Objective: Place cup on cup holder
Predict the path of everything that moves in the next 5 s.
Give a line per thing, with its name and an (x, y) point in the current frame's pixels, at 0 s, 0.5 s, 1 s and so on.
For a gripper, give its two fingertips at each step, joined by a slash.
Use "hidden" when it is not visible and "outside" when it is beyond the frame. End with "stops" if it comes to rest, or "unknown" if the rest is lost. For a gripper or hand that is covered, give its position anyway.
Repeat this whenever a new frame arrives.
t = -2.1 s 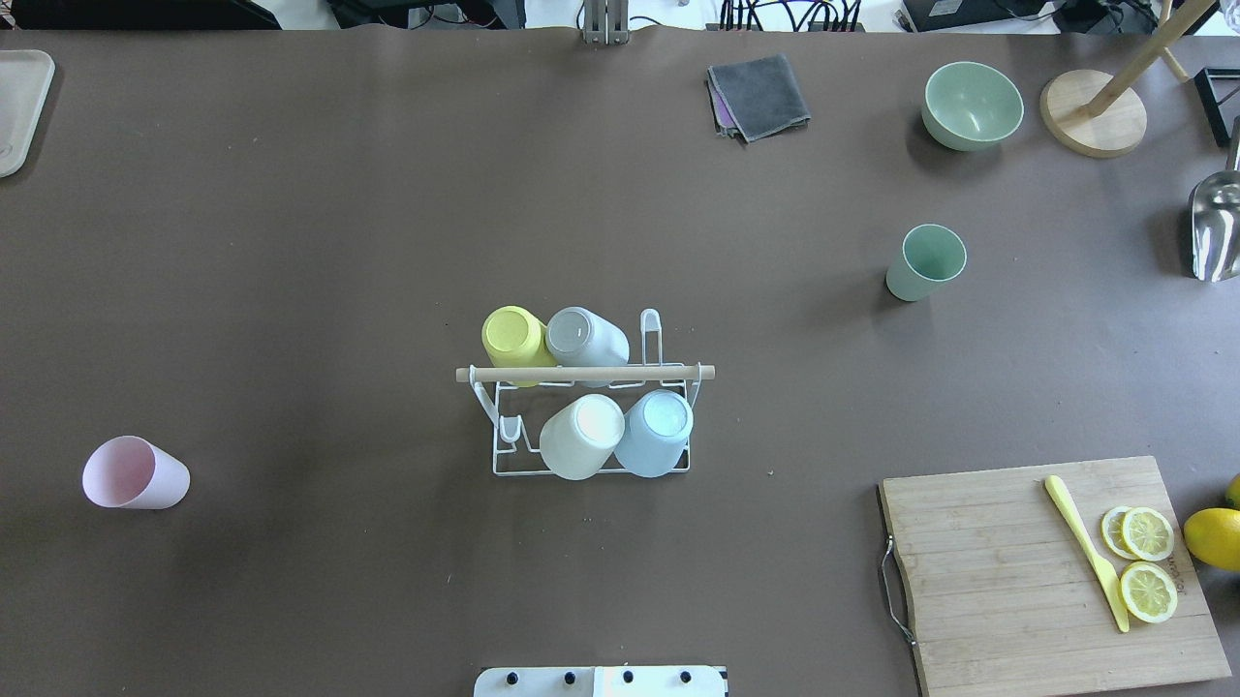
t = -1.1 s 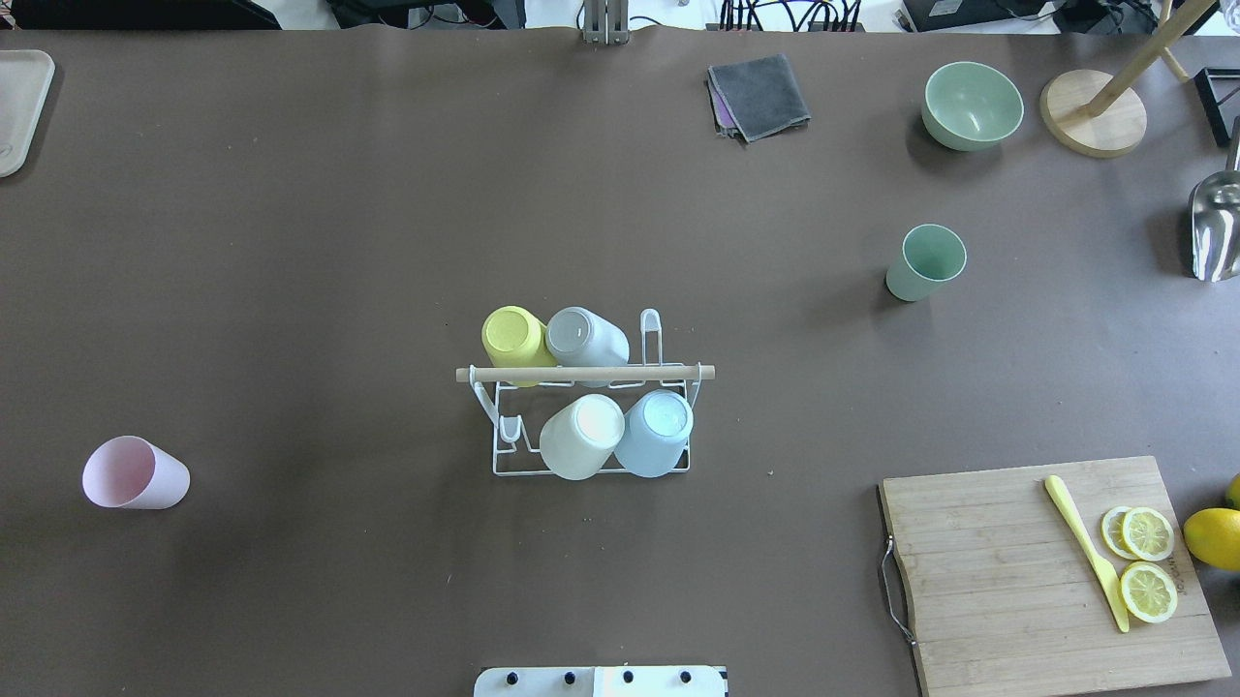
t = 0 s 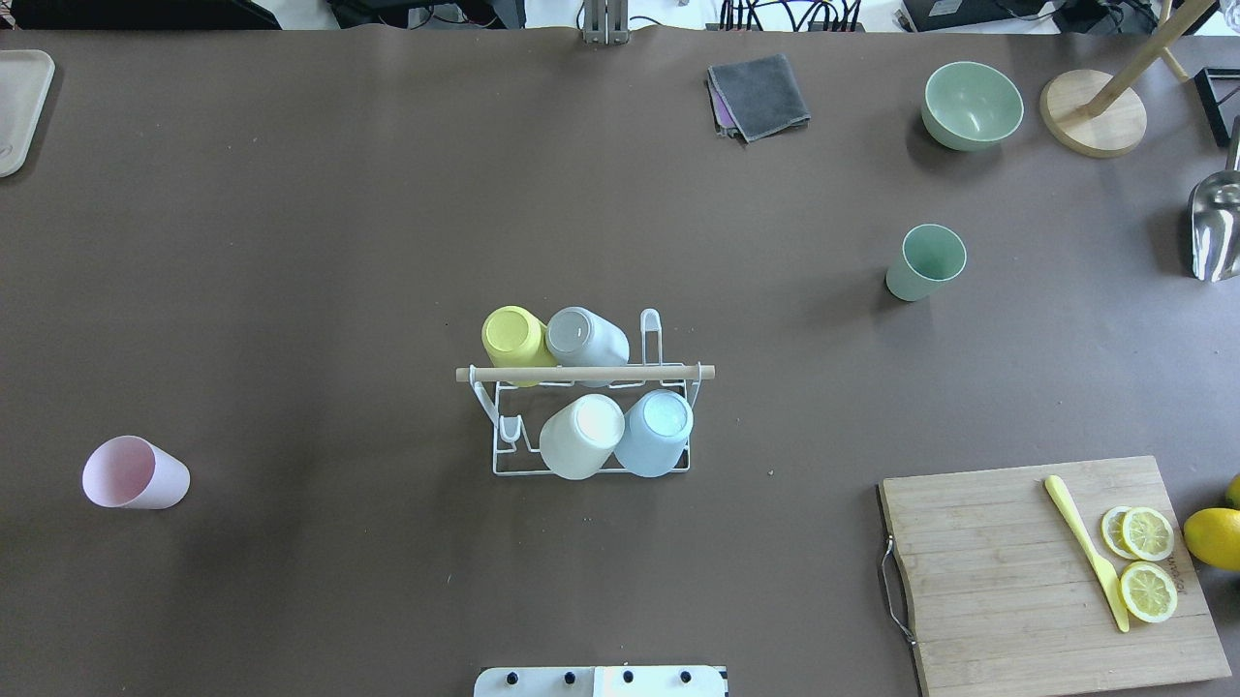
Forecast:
robot's left gripper: outside outside outside outside outside outside outside (40, 211)/(113, 232) (123, 264)/(195, 291) (133, 311)/(200, 347) (123, 321)/(184, 364)
robot's right gripper: outside outside outside (1144, 229)/(1222, 221) (998, 227)/(1072, 221) (935, 183)/(1006, 180) (895, 159)/(963, 157) (882, 176)/(947, 163) (886, 191)/(948, 172) (869, 229)/(929, 211) (883, 243)/(942, 220)

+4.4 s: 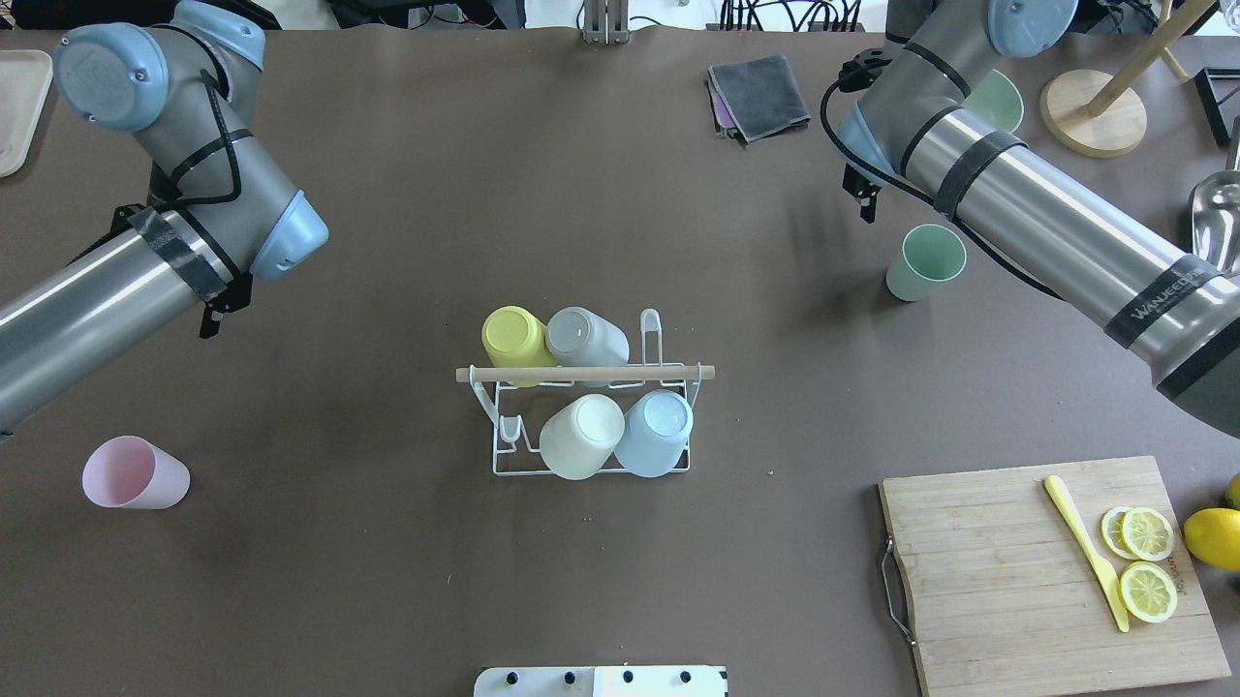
mint green cup: (926, 261) (926, 261) (926, 261) (926, 261) (926, 261) (926, 261) (926, 261) (925, 254) (924, 246) (891, 194) (871, 161)
robot's left gripper: (137, 304)/(205, 338) (125, 320)/(187, 362) (121, 322)/(182, 365) (134, 341)/(196, 379) (156, 384)/(219, 415) (150, 404)/(208, 440) (138, 415)/(193, 458) (130, 430)/(185, 474) (113, 437)/(168, 482) (102, 442)/(157, 487) (95, 449)/(148, 493)
robot's right gripper: (871, 222)/(931, 203) (878, 241)/(937, 220) (894, 247)/(951, 223) (890, 252)/(947, 231) (885, 262)/(944, 243) (885, 269)/(944, 252) (881, 282)/(940, 264) (885, 286)/(940, 270) (892, 276)/(935, 263) (853, 220)/(897, 206) (827, 185)/(871, 169)

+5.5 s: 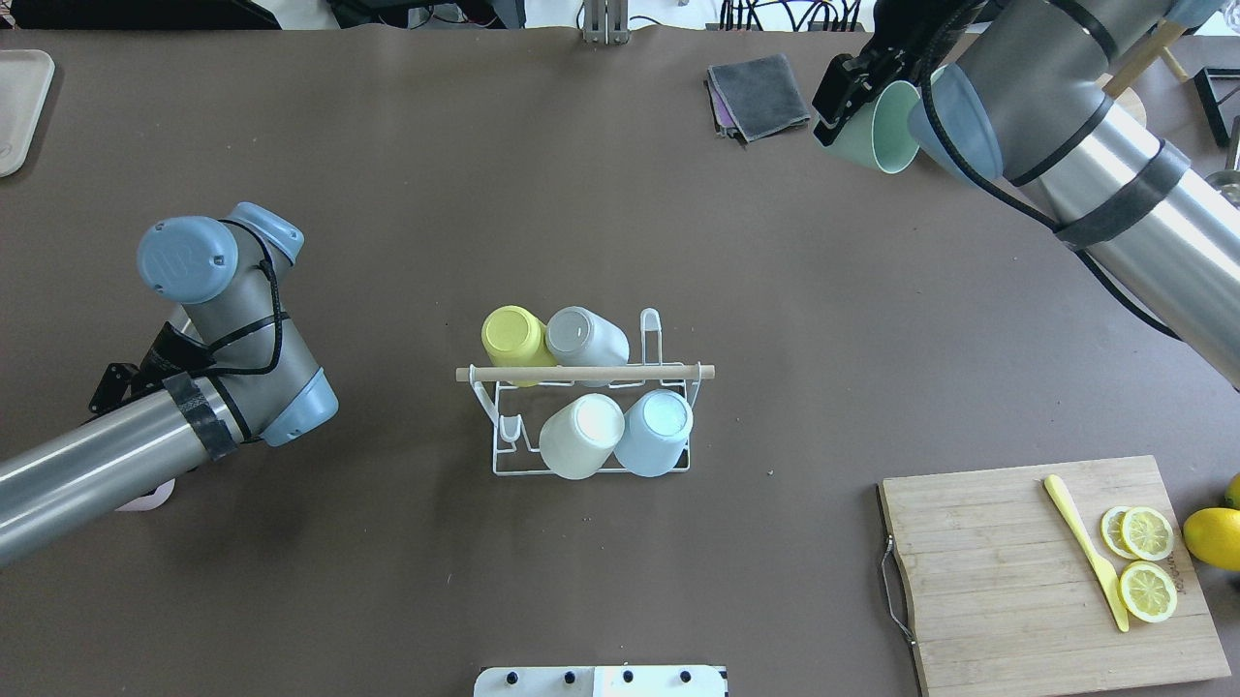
pink cup: (122, 474) (111, 440) (147, 381) (192, 332) (220, 303) (267, 284) (341, 307) (387, 365) (439, 442) (455, 440) (469, 415)
mint green cup: (874, 128) (864, 114) (839, 113) (806, 142) (753, 193) (690, 229) (659, 234) (636, 262) (631, 283) (643, 291) (650, 303)
robot's left gripper: (96, 462)/(138, 495) (83, 445)/(125, 475) (113, 363)/(157, 391) (166, 314)/(208, 346) (190, 288)/(228, 325) (241, 266)/(279, 309) (325, 293)/(368, 338) (371, 356)/(420, 401) (415, 432)/(469, 474) (424, 428)/(483, 463) (443, 409)/(503, 441)
robot's right gripper: (822, 142)/(866, 122) (818, 127)/(856, 100) (788, 107)/(825, 75) (778, 143)/(812, 113) (712, 193)/(744, 166) (651, 225)/(682, 195) (620, 230)/(654, 195) (593, 258)/(627, 223) (596, 284)/(628, 248) (610, 294)/(640, 257) (620, 303)/(648, 264)

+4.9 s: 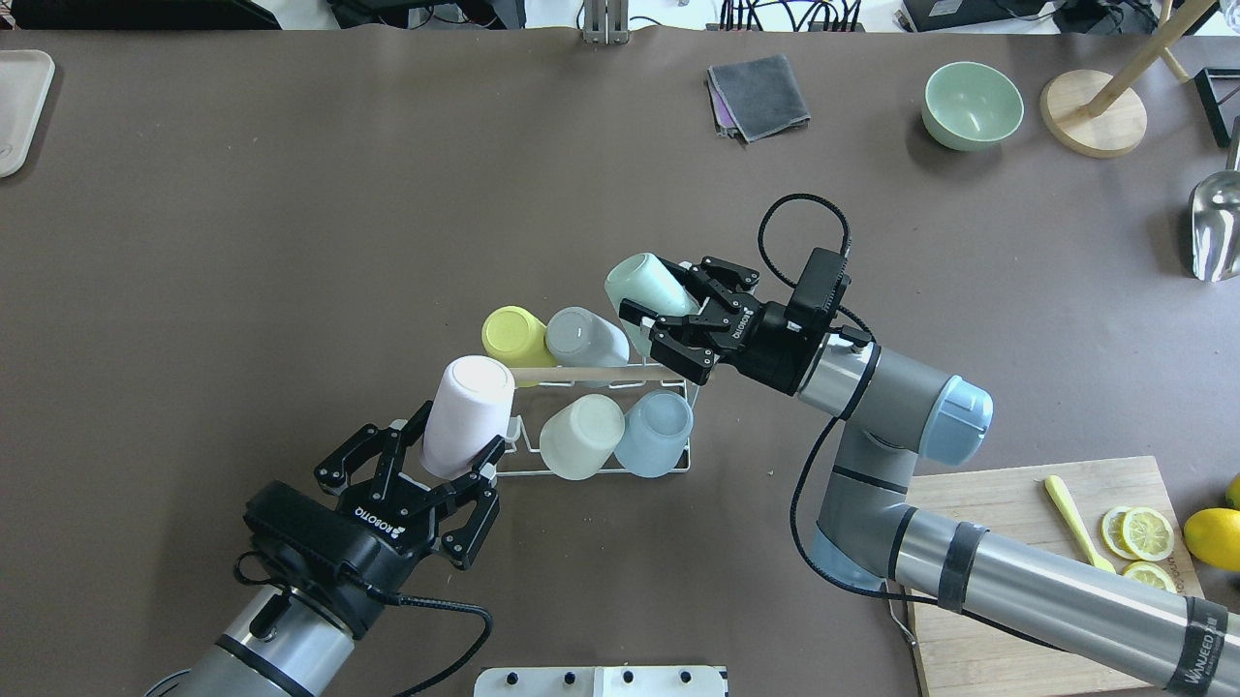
pink cup: (467, 416) (480, 404) (489, 396) (494, 395) (499, 398) (505, 416) (512, 436) stops
mint green cup: (649, 302) (653, 311) (659, 329) stops
robot's left gripper: (438, 410)/(498, 442) (457, 400)/(516, 431) (461, 389)/(520, 418) (465, 388)/(523, 417) (470, 392)/(528, 420) (478, 397)/(537, 426) (463, 391)/(541, 430) (425, 285)/(504, 328) (283, 144)/(358, 184) outside/(61, 119) outside
robot's right gripper: (620, 303)/(648, 265) (624, 300)/(652, 262) (637, 278)/(676, 227) (647, 236)/(689, 185) (665, 117)/(722, 73) (722, 47)/(801, 11) (836, 73)/(924, 42) (996, 115)/(1095, 96) (1129, 193)/(1219, 212) outside outside

